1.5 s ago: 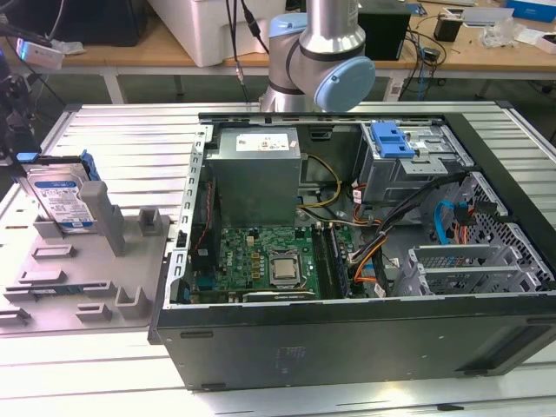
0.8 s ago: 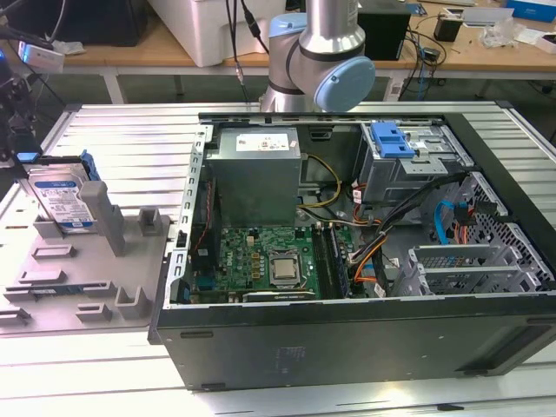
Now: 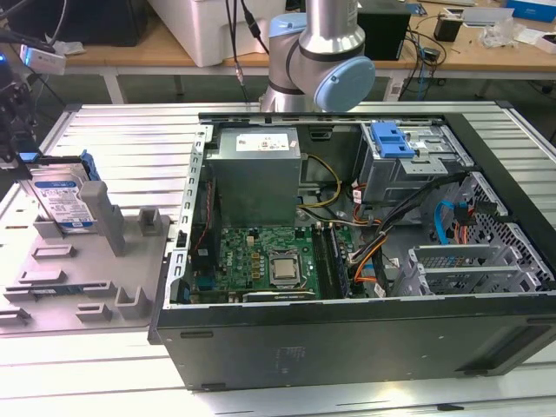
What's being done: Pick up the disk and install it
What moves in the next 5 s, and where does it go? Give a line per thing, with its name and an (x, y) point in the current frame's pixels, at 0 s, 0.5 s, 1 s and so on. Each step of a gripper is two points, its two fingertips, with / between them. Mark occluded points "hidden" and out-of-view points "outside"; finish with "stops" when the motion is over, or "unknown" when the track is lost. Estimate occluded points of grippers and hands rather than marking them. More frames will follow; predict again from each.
gripper: (32, 164)/(21, 182) (33, 166)/(22, 184) (34, 167)/(24, 185) (35, 171)/(26, 186) (35, 172)/(27, 186) (36, 172)/(28, 186) (36, 172)/(28, 187) stops

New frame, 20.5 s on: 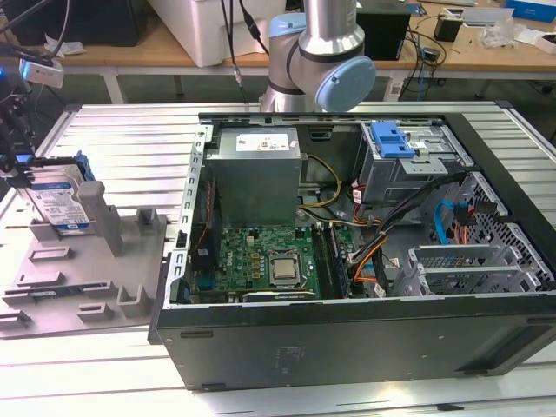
hard disk in blue caddy: (62, 195) (62, 195) (62, 195) (61, 195) (61, 196) (61, 196) (58, 193) (55, 189) (52, 185) (49, 181) (45, 175)
gripper: (30, 174)/(20, 190) (30, 174)/(20, 190) (32, 175)/(21, 191) (32, 176)/(21, 191) (32, 179)/(23, 191) (32, 179)/(24, 192) (33, 180)/(24, 192) (33, 179)/(24, 192) (27, 171)/(18, 184) (22, 163)/(12, 175) (16, 155)/(7, 167)

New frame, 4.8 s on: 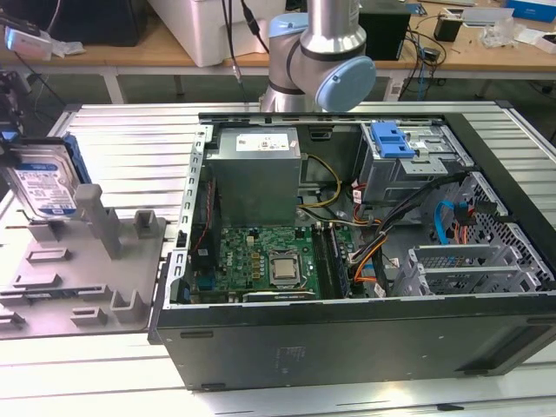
hard disk in blue caddy: (47, 178) (43, 171) (38, 163) (34, 155) (28, 145) (23, 130) (17, 115) (11, 100) (7, 86) (5, 75) (4, 69)
gripper: (18, 158)/(9, 170) (13, 149)/(2, 162) (8, 142)/outside (1, 132)/outside outside outside outside outside outside outside outside

